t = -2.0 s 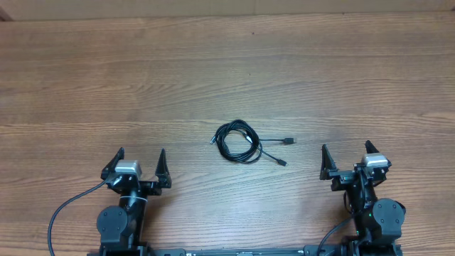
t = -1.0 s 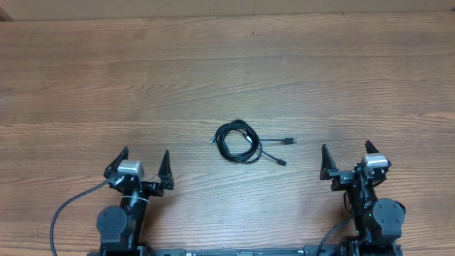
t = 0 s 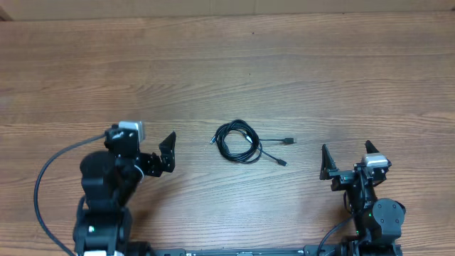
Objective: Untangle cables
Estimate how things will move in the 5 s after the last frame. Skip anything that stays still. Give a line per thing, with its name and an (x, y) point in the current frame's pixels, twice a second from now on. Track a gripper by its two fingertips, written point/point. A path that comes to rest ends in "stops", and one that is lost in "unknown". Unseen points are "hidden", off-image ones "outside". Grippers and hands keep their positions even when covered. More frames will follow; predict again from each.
robot's left gripper: (138, 129)/(174, 134) (155, 128)/(188, 133) (161, 126)/(193, 131) (168, 113)/(204, 120) (175, 119)/(209, 124) (178, 124)/(211, 128) (199, 121)/(233, 130) (209, 124)/(232, 130) (219, 131)/(232, 134) (220, 145)/(220, 145) (217, 149)/(217, 149)

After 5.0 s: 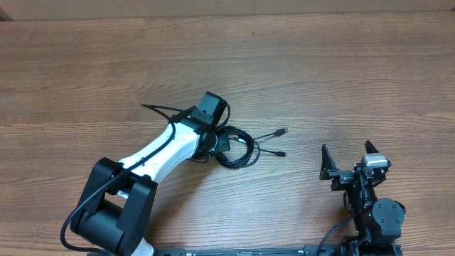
black cable bundle: (240, 147) (237, 147) (234, 151) (237, 149) (237, 149) (236, 147) (237, 149) (246, 143) (232, 143) (230, 148) (230, 148)
robot's left gripper: (217, 149)/(217, 149) (217, 148)/(217, 148) (213, 161)/(213, 161) (217, 128)/(243, 135) (215, 121)/(229, 131) (214, 138)/(223, 142) (218, 141)/(218, 142) (226, 140)/(226, 140) (214, 134)/(214, 134) (212, 145)/(244, 140) (198, 123)/(222, 133)
robot's right gripper: (326, 146)/(365, 142) (326, 146)/(365, 142) (326, 146)/(365, 142) (326, 146)/(365, 142) (326, 146)/(365, 142) (326, 146)/(365, 142) (326, 146)/(365, 142) (326, 146)/(365, 142) (300, 162)/(324, 146) (300, 163)/(309, 156) (305, 155)/(314, 158)

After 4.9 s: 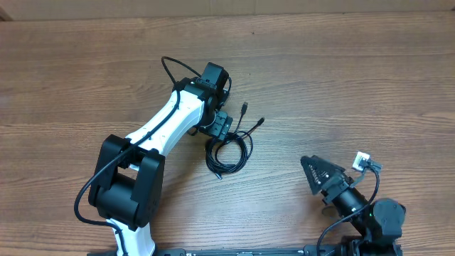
black cable bundle: (230, 148) (230, 148) (230, 148) (229, 148) (229, 147) (228, 147) (232, 146) (244, 155) (247, 157) stops
robot's left gripper: (197, 123)/(222, 133) (220, 103)/(241, 120) (243, 107)/(258, 123) (240, 117)/(253, 129) (245, 122)/(256, 133) (251, 127)/(251, 127) (251, 122)/(251, 122) (249, 125)/(251, 125) (233, 126)/(260, 121) (214, 103)/(247, 105) (183, 83)/(219, 86)
robot's right gripper: (304, 158)/(312, 157) (305, 142)/(316, 161) (303, 149)/(315, 171) (304, 149)/(316, 172) (304, 152)/(316, 175) (303, 152)/(316, 176) (300, 153)/(311, 177) (299, 153)/(309, 178) (298, 155)/(308, 182) (293, 158)/(305, 183) (289, 146)/(305, 162)

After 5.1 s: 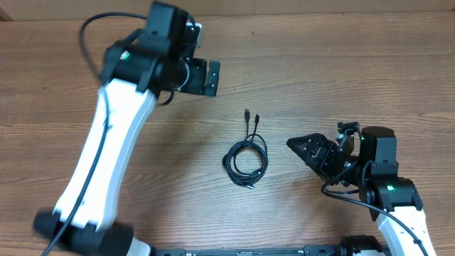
black cable bundle: (247, 157) (247, 157) (247, 157) (247, 157) (248, 158) (252, 161) (250, 157) (239, 143) (228, 129) (220, 130) (214, 135)
robot's left gripper: (179, 76)/(217, 81) (186, 131)/(219, 134) (211, 152)/(226, 148) (214, 161)/(223, 155) (217, 168)/(226, 161) (223, 177)/(233, 170) (234, 178)/(241, 171) (232, 167)/(232, 167) (225, 125)/(225, 125) (227, 128)/(229, 127) (194, 140)/(211, 135)
robot's right gripper: (289, 144)/(306, 160) (289, 146)/(305, 163) (288, 147)/(304, 166) (287, 149)/(304, 169) (287, 151)/(304, 171) (287, 151)/(304, 171) (287, 152)/(304, 172) (287, 152)/(305, 173) (287, 139)/(300, 165) (274, 143)/(289, 170) (273, 147)/(290, 175)

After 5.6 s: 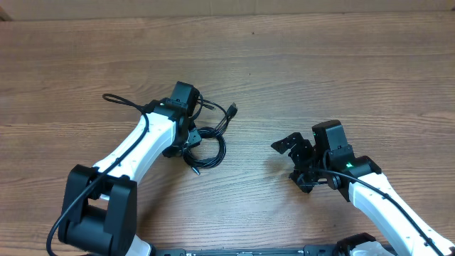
black cable bundle: (206, 141) (214, 134) (224, 125) (240, 119) (252, 129) (256, 133) (248, 134) (207, 117) (209, 113) (223, 94) (236, 83)
robot's left gripper: (175, 149)/(189, 143) (186, 151)/(186, 151) (202, 127)/(202, 127) (222, 119)/(222, 119) (250, 108)/(250, 108) (222, 91)/(222, 91) (205, 95)/(205, 94) (158, 82)/(159, 81) (200, 85)/(200, 85) (229, 79)/(230, 78) (225, 47)/(225, 47)
robot's right gripper: (274, 147)/(290, 175) (275, 147)/(291, 175) (263, 143)/(277, 169) (252, 134)/(264, 150) (265, 148)/(266, 148) (278, 162)/(281, 164) (295, 170)/(304, 177) (334, 171)/(341, 186) (269, 142)/(279, 159) (255, 142)/(258, 151) (272, 162)/(276, 168)

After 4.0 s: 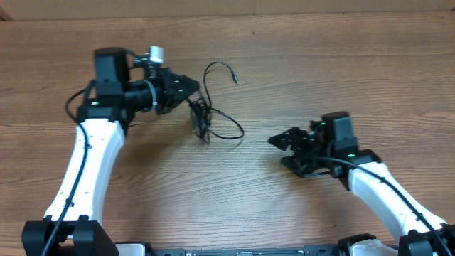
black cable bundle: (209, 113) (223, 94) (236, 83) (243, 101) (235, 99) (235, 103) (235, 113) (237, 123) (252, 133) (255, 136) (255, 137)
robot's left gripper: (200, 85)/(200, 85) (229, 79)/(230, 78) (225, 47)/(225, 47) (237, 67)/(237, 67) (225, 69)/(225, 69) (236, 76)/(236, 76) (233, 62)/(233, 61) (203, 63)/(204, 62) (197, 104)/(207, 101) (206, 110)/(227, 107) (220, 111)/(239, 104)
robot's right gripper: (269, 142)/(279, 159) (255, 142)/(258, 151) (272, 162)/(276, 168) (253, 132)/(258, 164) (251, 139)/(256, 173) (255, 115)/(255, 147) (243, 150)/(243, 150) (279, 165)/(279, 165) (316, 157)/(316, 157) (307, 134)/(315, 142) (307, 118)/(330, 139)

